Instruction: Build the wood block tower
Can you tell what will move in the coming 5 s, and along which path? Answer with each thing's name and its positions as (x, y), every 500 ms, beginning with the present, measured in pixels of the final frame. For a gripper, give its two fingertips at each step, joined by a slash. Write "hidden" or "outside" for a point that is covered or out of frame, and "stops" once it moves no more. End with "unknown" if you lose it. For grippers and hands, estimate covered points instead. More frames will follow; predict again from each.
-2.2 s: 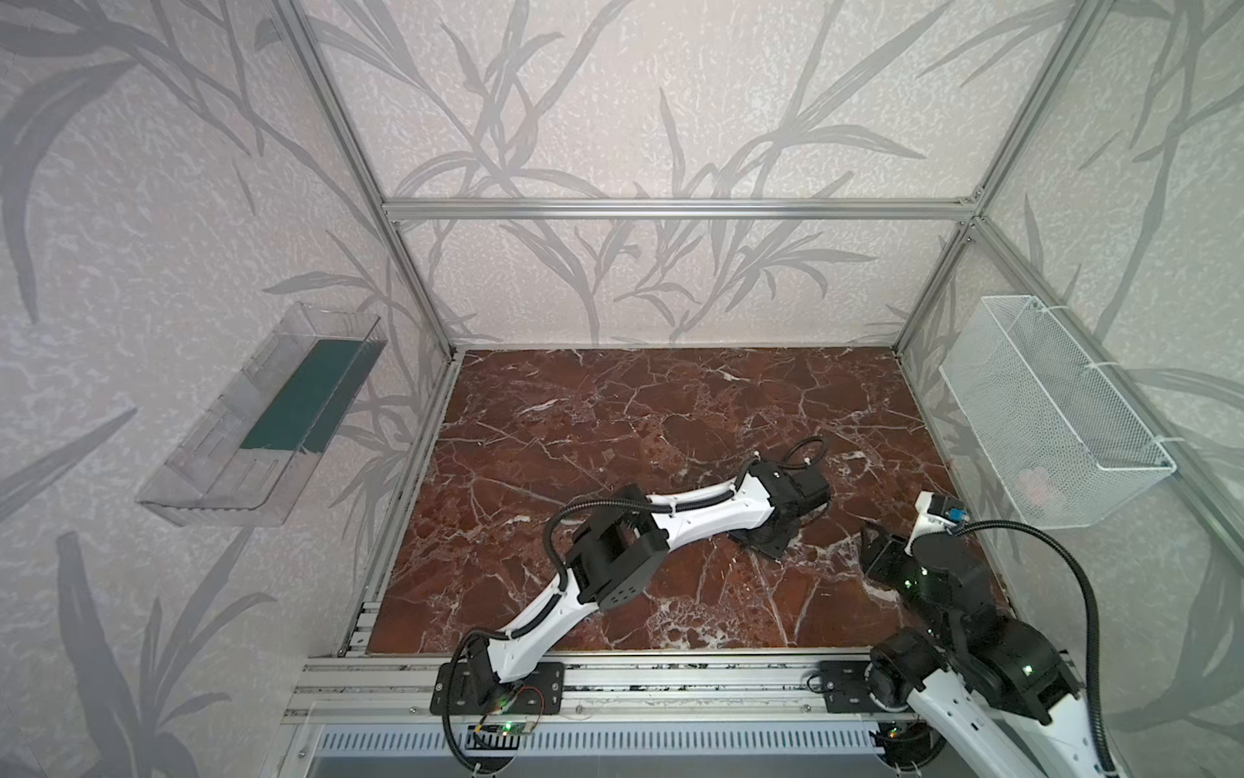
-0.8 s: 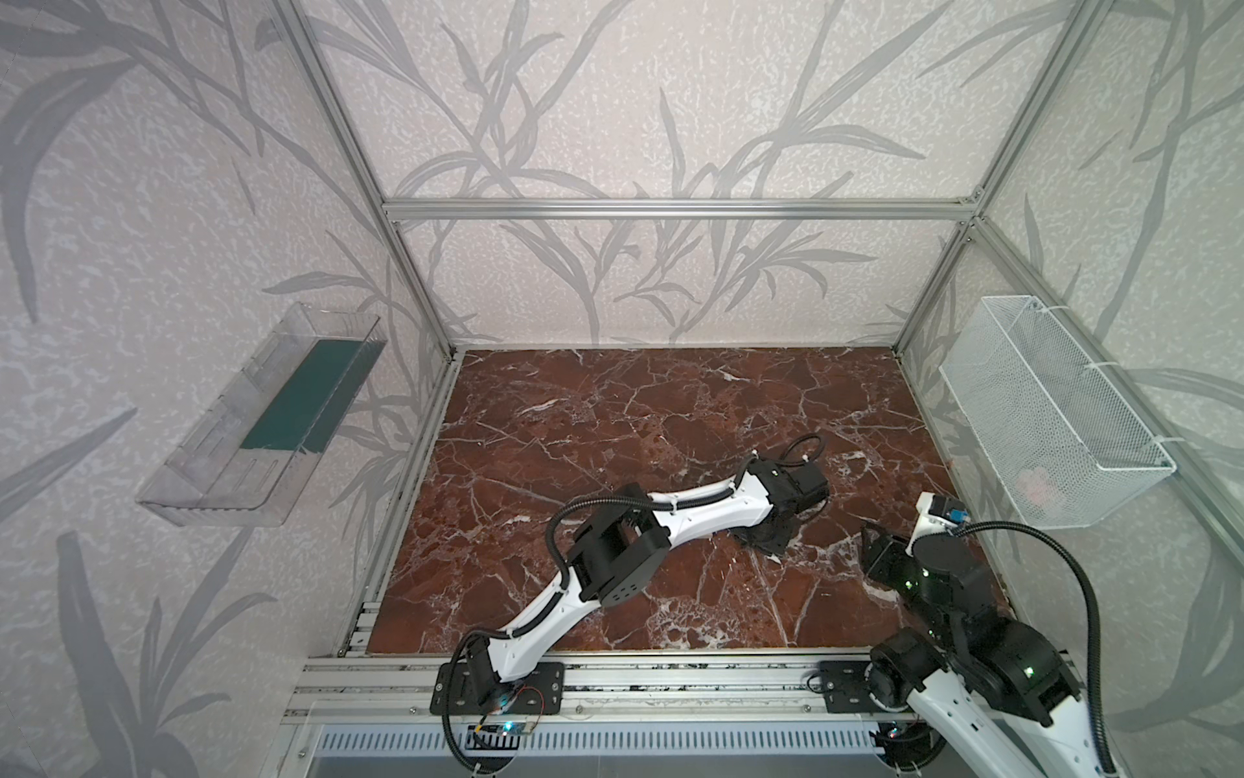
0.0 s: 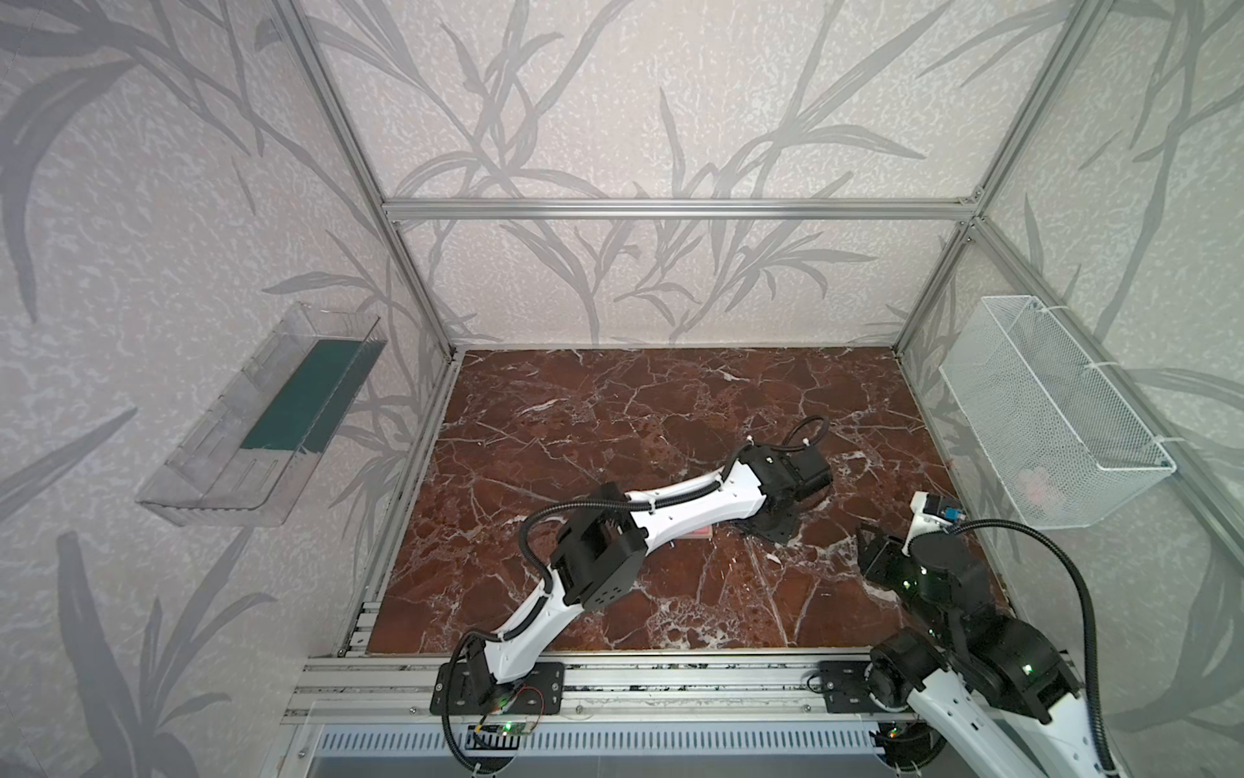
robot's left gripper: (759, 529)/(769, 533) (752, 496)/(763, 502) (705, 503)/(716, 508) (689, 495)/(699, 499) stops
robot's right gripper: (858, 525)/(874, 532) (835, 526)/(851, 532) (814, 528)/(829, 534) (801, 527)/(820, 534) stops

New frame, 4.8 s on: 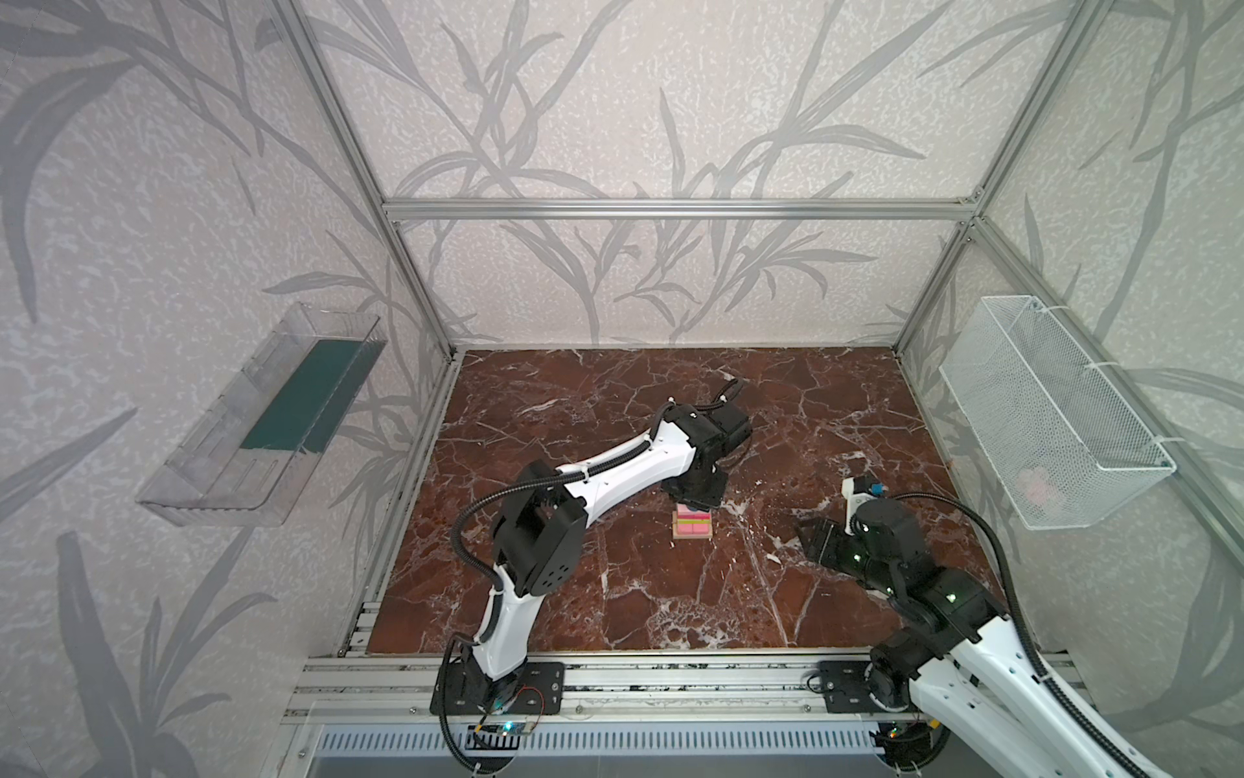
robot's left gripper: (690, 502)/(702, 506) (689, 501)/(703, 506) (687, 501)/(705, 507) (687, 500)/(707, 506) (690, 482)/(707, 486) (645, 496)/(663, 498) (625, 499)/(642, 498) stops
robot's right gripper: (797, 526)/(818, 533) (797, 526)/(818, 534) (797, 526)/(818, 534) (795, 525)/(817, 533) (788, 522)/(802, 527) (747, 482)/(756, 484) (719, 470)/(721, 471) (703, 477)/(705, 478) stops

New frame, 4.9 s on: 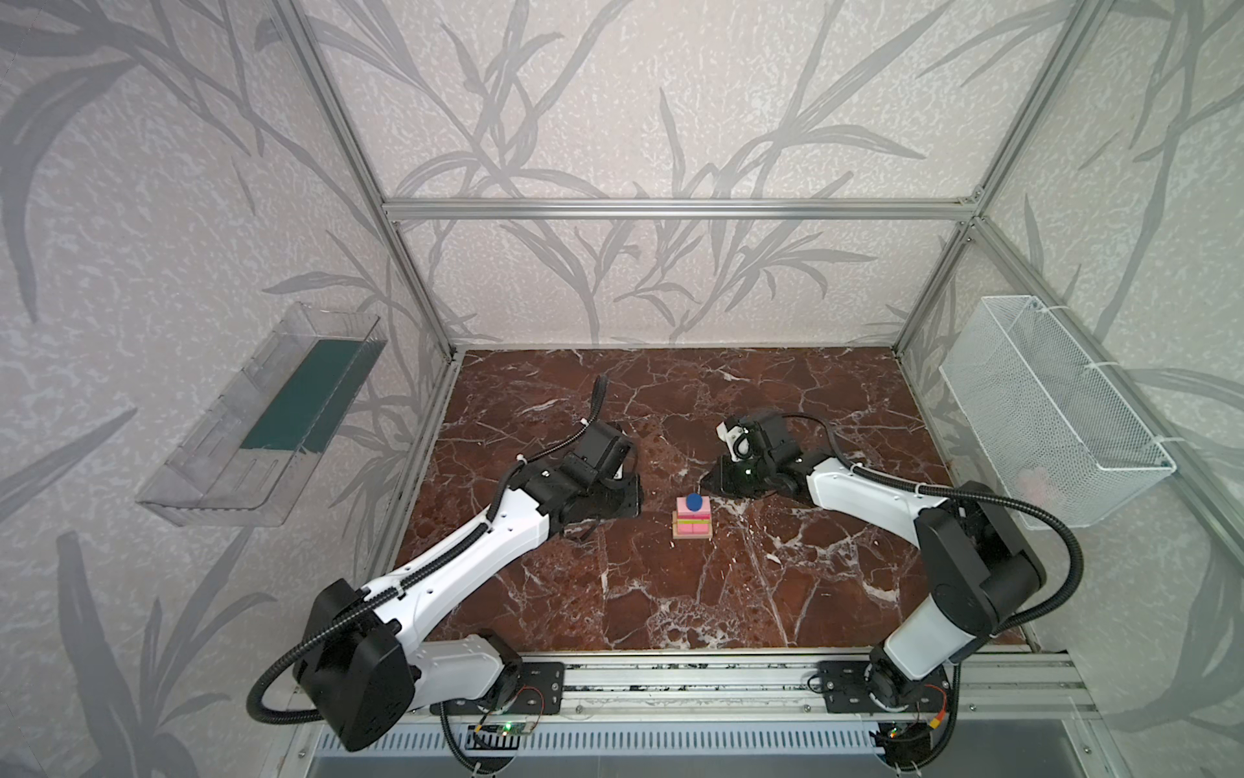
robot's right gripper: (701, 484)/(701, 485) (701, 486)/(701, 486) (703, 489)/(703, 489) (703, 489)/(703, 489) (704, 491)/(704, 491) (705, 493)/(705, 493) (707, 495)/(707, 495) (716, 486)/(721, 487) (730, 521)/(730, 521) (716, 535)/(716, 535) (707, 529)/(707, 529)

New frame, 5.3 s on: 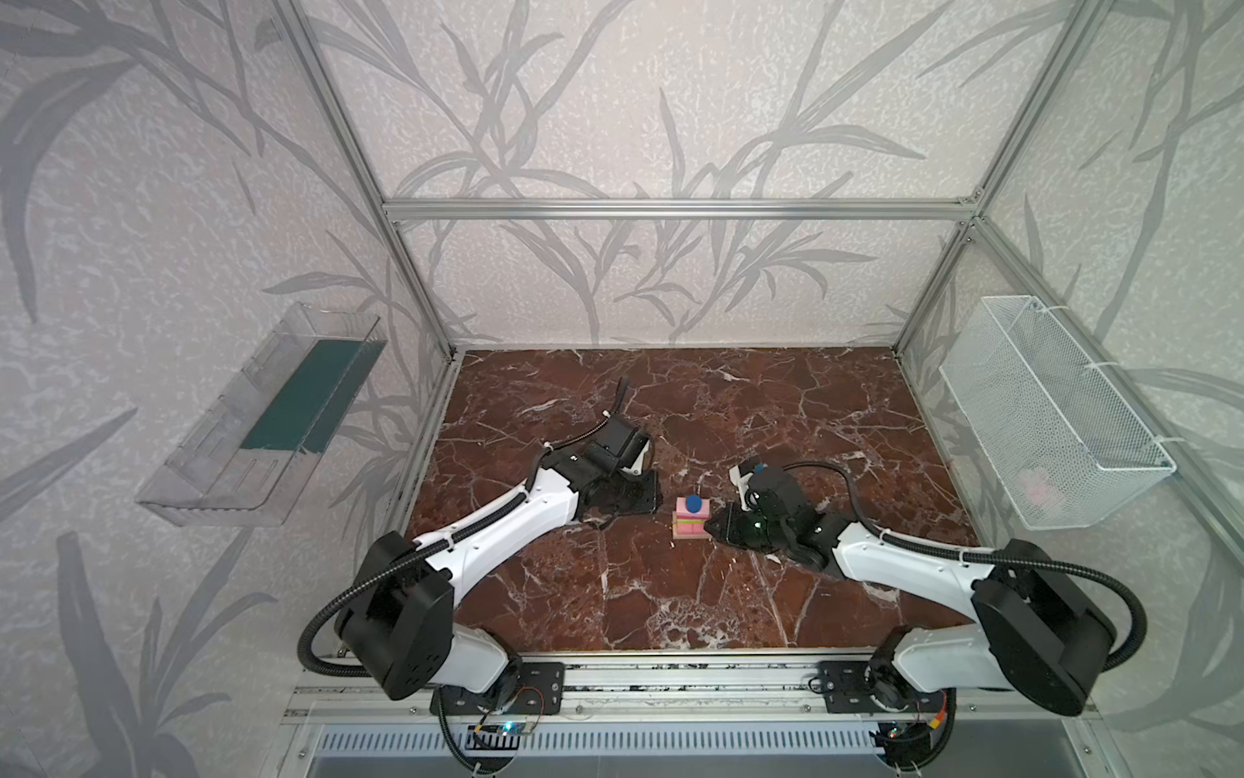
robot's right gripper: (705, 527)/(705, 527) (704, 525)/(705, 525) (705, 524)/(705, 524) (706, 524)/(706, 524) (706, 524)/(706, 524) (707, 523)/(707, 523) (707, 523)/(708, 523) (708, 522)/(708, 522) (708, 521)/(709, 521) (716, 511)/(717, 512) (722, 507)/(736, 513)

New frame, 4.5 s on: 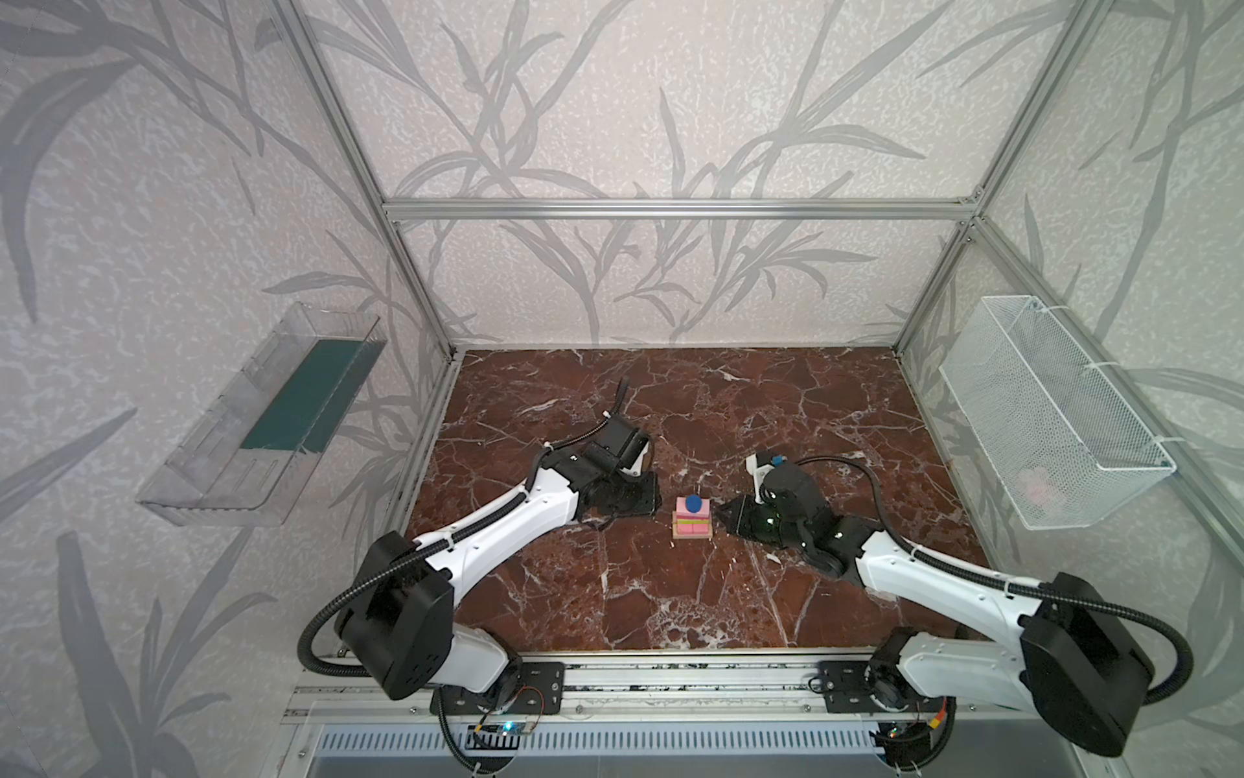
robot's left gripper: (647, 504)/(661, 503) (654, 503)/(670, 501) (663, 503)/(677, 501) (667, 502)/(680, 500) (669, 504)/(681, 502) stops

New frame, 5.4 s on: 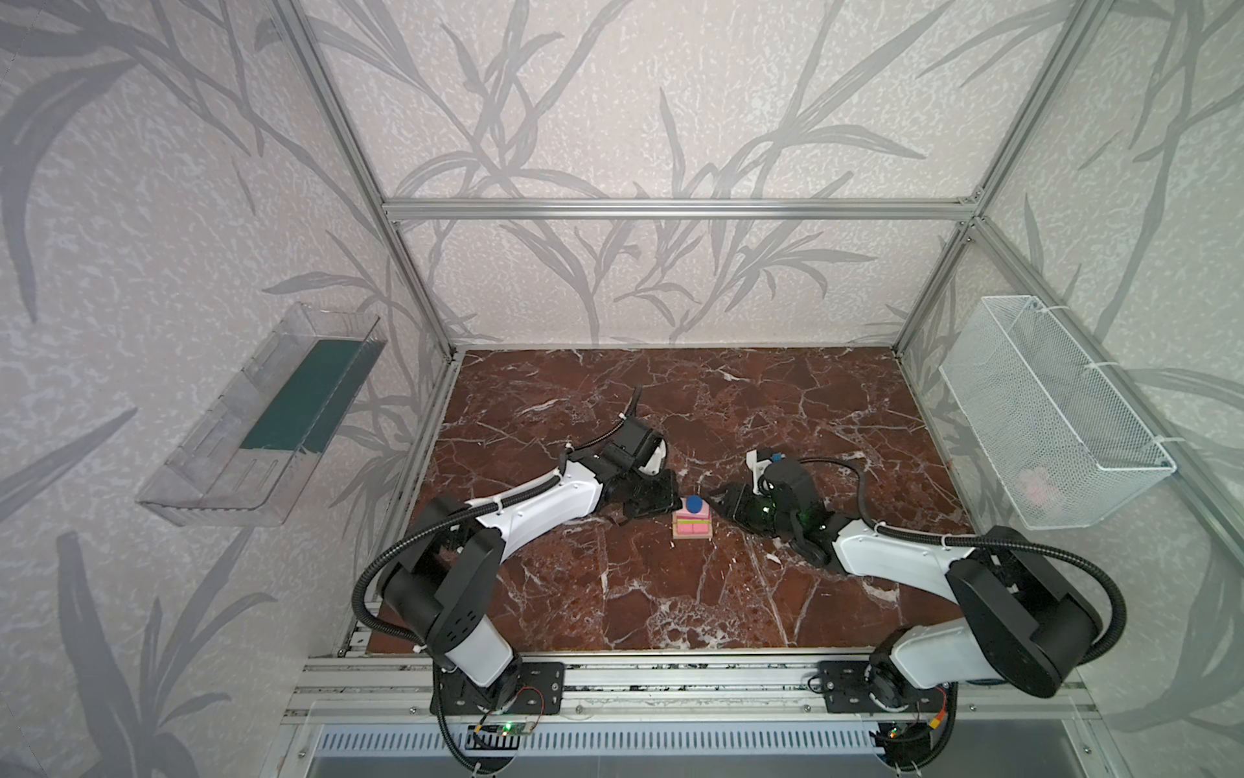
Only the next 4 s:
robot's left gripper: (678, 506)/(682, 505) (679, 506)/(683, 505) (678, 507)/(684, 505) (656, 500)/(675, 496) (520, 459)/(574, 447) (471, 497)/(523, 482) (472, 478)/(521, 464) (482, 471)/(529, 461) (477, 458)/(524, 446)
robot's right gripper: (707, 496)/(718, 504) (707, 496)/(718, 504) (707, 496)/(718, 504) (723, 487)/(737, 496) (817, 458)/(863, 471) (814, 478)/(863, 480) (805, 451)/(852, 450) stops

